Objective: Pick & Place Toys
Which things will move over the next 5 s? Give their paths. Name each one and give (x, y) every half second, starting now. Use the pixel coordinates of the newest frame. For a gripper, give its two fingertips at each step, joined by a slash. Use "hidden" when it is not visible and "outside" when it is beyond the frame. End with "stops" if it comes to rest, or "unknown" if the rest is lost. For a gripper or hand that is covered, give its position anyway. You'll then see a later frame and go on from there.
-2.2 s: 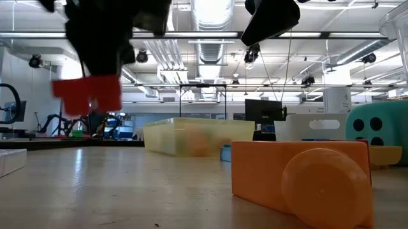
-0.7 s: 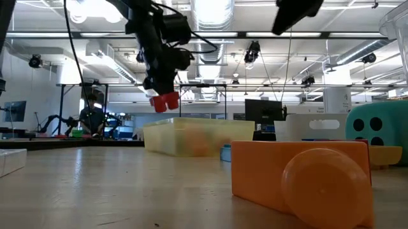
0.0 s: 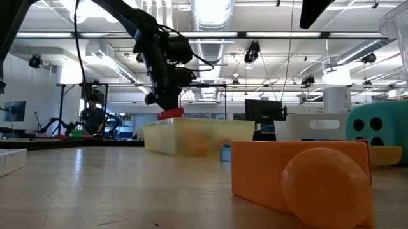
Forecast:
red toy block: (171, 117) (169, 121) (167, 125) hidden hidden hidden hidden hidden hidden hidden hidden
robot's left gripper: (176, 119)/(177, 119) (174, 127)/(174, 127) (171, 129)/(171, 128) (167, 129)/(167, 129) (167, 134)/(167, 134) (167, 135)/(167, 135) (167, 135)/(167, 135) (162, 137)/(169, 135) (162, 132)/(170, 129) (167, 94)/(174, 87) (162, 42)/(163, 25)
robot's right gripper: outside/(306, 27) outside/(307, 26) outside/(310, 29) outside/(310, 29) outside/(310, 28) outside/(311, 31) (335, 12)/(315, 41) (334, 11)/(314, 40) (333, 9)/(313, 40) (320, 33)/(321, 52) (322, 42)/(338, 56)

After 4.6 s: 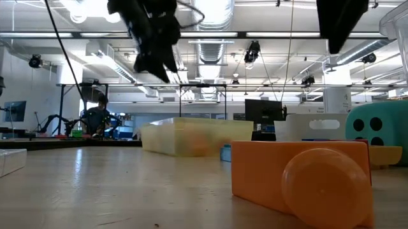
robot's left gripper: (168, 85)/(175, 75) (158, 36)/(157, 17) (148, 32)/(145, 14) (139, 38)/(135, 21) (137, 40)/(133, 22) (133, 47)/(129, 30) (136, 42)/(132, 24) stops
robot's right gripper: (326, 39)/(333, 54) (311, 40)/(328, 56) (266, 29)/(284, 54) (272, 44)/(297, 59) (279, 42)/(295, 60) (291, 55)/(321, 63) (322, 75)/(351, 76) (360, 90)/(386, 82) (363, 101)/(390, 96) (364, 114)/(393, 111) (366, 121)/(399, 116)

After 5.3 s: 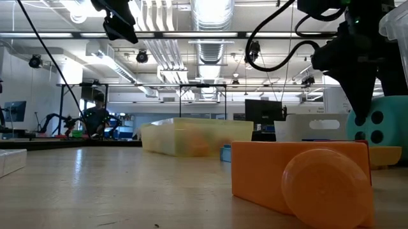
teal foam die: (382, 130) (384, 129) (388, 125) (381, 119) (374, 112) (355, 82) (334, 46) hidden hidden hidden hidden
robot's right gripper: (366, 120)/(398, 115) (375, 125)/(405, 119) (389, 124)/(403, 121) (394, 122)/(403, 120) (370, 94)/(372, 94) (348, 67)/(348, 67) (331, 24)/(331, 25) outside outside outside outside

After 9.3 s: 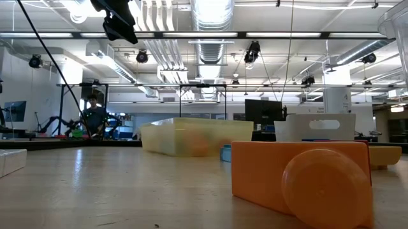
robot's left gripper: (134, 43)/(131, 26) (134, 43)/(131, 26) (135, 43)/(131, 26) (135, 43)/(131, 26) (135, 43)/(131, 26) (135, 43)/(131, 26) (130, 45)/(127, 28) (126, 47)/(123, 30) stops
robot's right gripper: outside outside outside outside (369, 30)/(353, 51) (344, 68)/(329, 83) (329, 89)/(307, 98) (336, 111)/(309, 117) (360, 135)/(323, 136) (374, 150)/(335, 147) (391, 160)/(346, 153)

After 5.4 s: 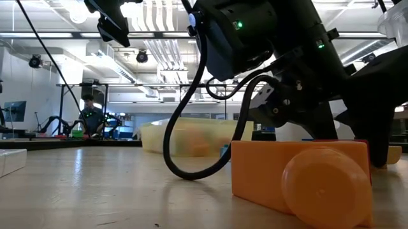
yellow curved toy block: (379, 156) (379, 155) (383, 154) (324, 112) (266, 71) (234, 73) (222, 91) (222, 116) (226, 125) (226, 129) hidden
robot's right gripper: (382, 165)/(340, 156) (369, 162)/(350, 159) (372, 160)/(353, 157) (333, 114)/(319, 116) (254, 61)/(252, 66) (215, 63)/(219, 66) (212, 81)/(218, 83) (213, 110)/(219, 111) (217, 121)/(224, 122) (217, 125)/(223, 126) (219, 134)/(225, 134)

